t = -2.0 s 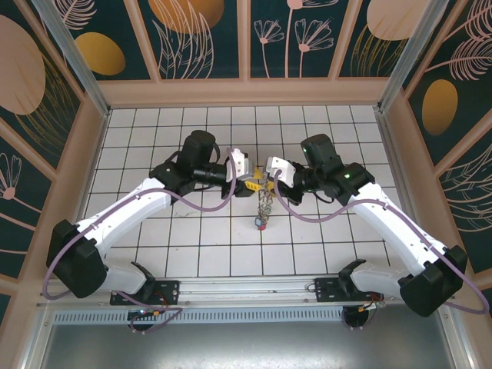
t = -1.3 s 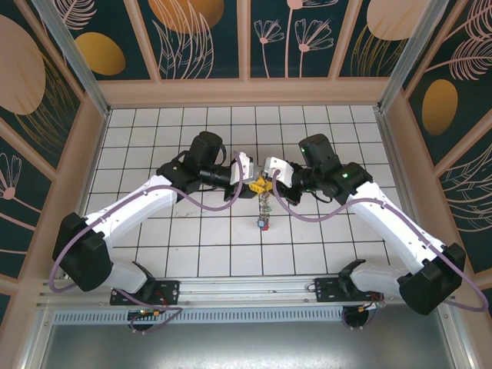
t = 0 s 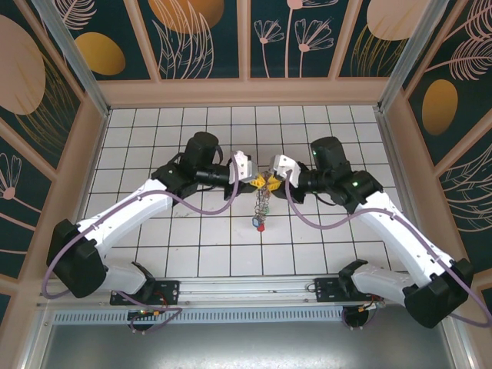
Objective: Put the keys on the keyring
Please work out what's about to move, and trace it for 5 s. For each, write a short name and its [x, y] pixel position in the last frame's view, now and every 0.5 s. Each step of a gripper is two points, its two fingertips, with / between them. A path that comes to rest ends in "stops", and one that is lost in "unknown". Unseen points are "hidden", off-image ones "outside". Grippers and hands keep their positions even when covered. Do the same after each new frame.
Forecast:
robot's left gripper: [263, 183]/[263, 183] [267, 182]/[267, 182] [266, 179]/[266, 180] [265, 176]/[265, 176] [264, 174]/[264, 175] [265, 171]/[265, 172] [265, 172]/[265, 173] [266, 176]/[266, 176] [266, 177]/[266, 177] [254, 173]/[255, 183] [252, 191]/[252, 200]
robot's right gripper: [268, 187]/[269, 182] [270, 184]/[270, 181] [272, 185]/[273, 179] [271, 184]/[271, 183] [262, 185]/[262, 185] [268, 189]/[268, 188] [278, 181]/[280, 173] [270, 184]/[271, 176] [268, 181]/[268, 181] [272, 184]/[272, 184] [265, 191]/[265, 191]

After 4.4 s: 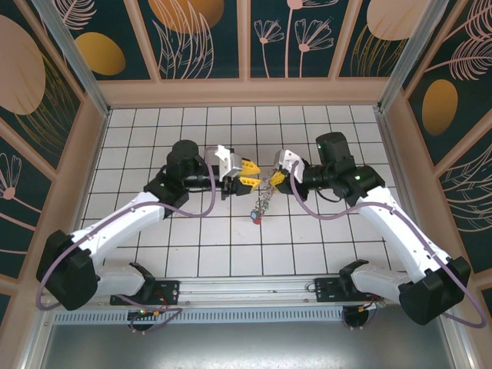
metal keyring disc with tagged keys: [266, 193] [262, 197] [256, 201] [254, 201] [254, 199] [254, 200] [255, 202] [256, 202] [257, 203] stops
robot's left gripper: [259, 171]/[260, 182] [251, 189]/[251, 198] [253, 192]/[253, 198] [255, 188]/[255, 195] [254, 184]/[255, 192] [253, 180]/[254, 189] [255, 188]/[255, 196] [256, 189]/[256, 189] [259, 188]/[259, 188] [262, 183]/[262, 184] [261, 183]/[261, 184]
robot's right gripper: [271, 183]/[271, 183] [266, 191]/[266, 191] [262, 192]/[262, 192] [260, 191]/[260, 191] [260, 189]/[260, 189] [260, 190]/[260, 189] [260, 191]/[260, 191] [260, 190]/[260, 190] [268, 193]/[269, 185] [264, 192]/[265, 189] [265, 190]/[265, 189]

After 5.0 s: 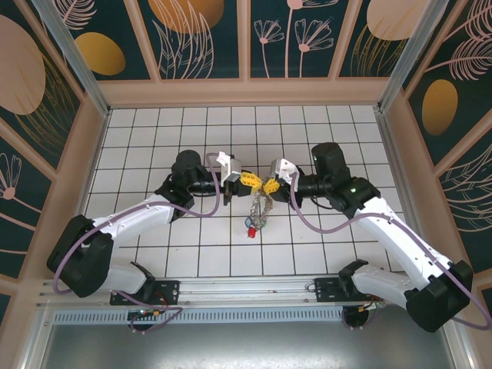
robot's left gripper: [261, 183]/[261, 184] [261, 184]/[261, 185] [261, 185]/[261, 186] [261, 185]/[261, 186] [261, 188]/[261, 189] [261, 187]/[261, 188] [262, 185]/[262, 186] [257, 175]/[258, 188] [260, 183]/[260, 194] [264, 186]/[264, 193] [263, 189]/[263, 191]

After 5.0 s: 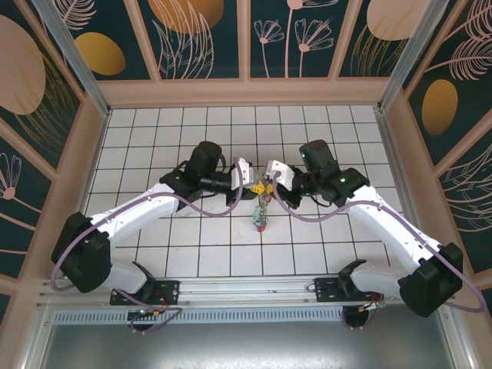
robot's right gripper: [268, 191]/[268, 190] [267, 189]/[267, 189] [268, 190]/[269, 188] [272, 192]/[273, 186] [271, 194]/[272, 186] [270, 200]/[271, 192] [269, 199]/[270, 192] [272, 200]/[273, 193] [273, 194]/[274, 187] [270, 193]/[271, 187] [267, 194]/[268, 190]

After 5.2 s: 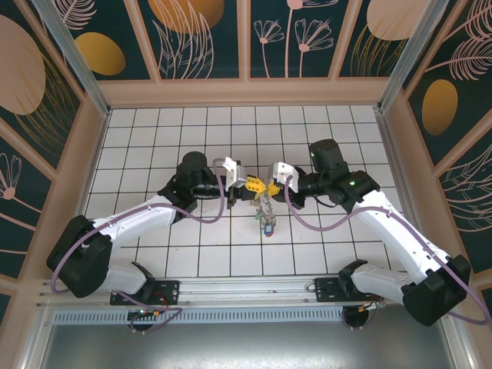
metal keyring disc with tagged keys: [265, 206] [264, 210] [262, 210] [261, 209] [260, 209] [261, 208] [264, 202] [262, 192] [255, 182] [244, 179] [232, 176]
robot's left gripper: [265, 189]/[265, 189] [262, 193]/[262, 194] [260, 195]/[260, 195] [260, 194]/[260, 195] [261, 193]/[261, 194] [260, 192]/[260, 193] [261, 185]/[261, 186] [253, 182]/[255, 194] [229, 166]/[234, 178] [160, 144]/[191, 149] [144, 156]/[173, 152]
robot's right gripper: [267, 193]/[267, 191] [267, 199]/[268, 191] [272, 205]/[273, 194] [266, 206]/[266, 195] [266, 201]/[266, 201] [270, 195]/[270, 195] [267, 185]/[267, 185] [270, 178]/[270, 178] [274, 152]/[274, 152] [270, 112]/[270, 112] [258, 110]/[258, 110]

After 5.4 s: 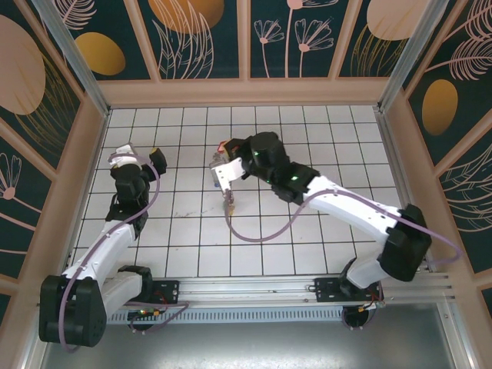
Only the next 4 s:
metal keyring disc with tagged keys: [223, 174] [210, 174] [213, 176] [226, 180] [234, 182] stops
robot's left gripper: [126, 161]/[153, 150] [121, 173]/[146, 160] [127, 174]/[151, 161] [125, 178]/[150, 165] [119, 157]/[150, 153] [135, 170]/[164, 170] [133, 170]/[160, 166] [126, 171]/[153, 164] [126, 171]/[153, 164]
robot's right gripper: [225, 146]/[225, 146] [198, 148]/[198, 148] [248, 177]/[248, 177] [286, 188]/[286, 182] [308, 140]/[338, 118] [326, 174]/[354, 174] [333, 170]/[360, 174] [334, 166]/[360, 170] [333, 165]/[359, 169]

